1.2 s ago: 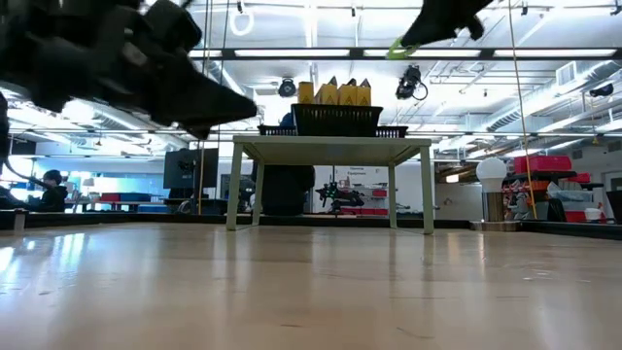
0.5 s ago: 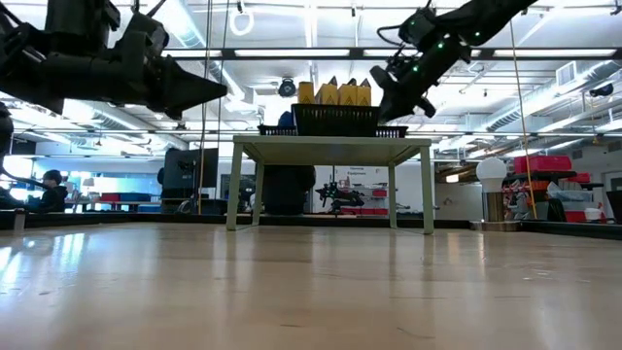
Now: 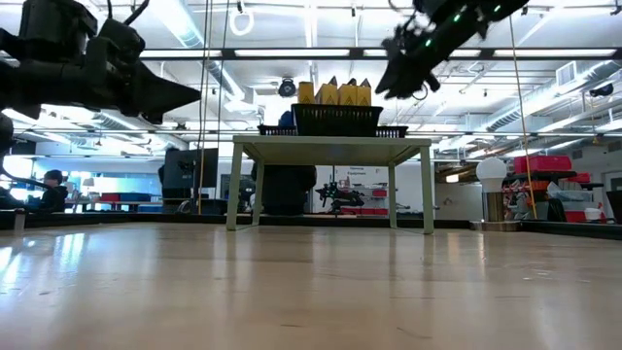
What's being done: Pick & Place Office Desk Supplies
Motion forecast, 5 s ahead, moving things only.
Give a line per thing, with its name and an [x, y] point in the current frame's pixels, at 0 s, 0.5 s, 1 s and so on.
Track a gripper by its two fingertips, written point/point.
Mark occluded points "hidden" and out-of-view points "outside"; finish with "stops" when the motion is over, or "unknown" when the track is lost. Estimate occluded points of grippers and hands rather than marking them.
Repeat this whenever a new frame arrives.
robot's left gripper: [201, 94]/[200, 94] [176, 71]/[176, 71] [176, 81]/[176, 81] [177, 104]/[177, 103] stops
robot's right gripper: [374, 95]/[383, 101] [405, 78]/[405, 79] [450, 93]/[450, 93] [476, 90]/[476, 90] [470, 121]/[470, 121] stops

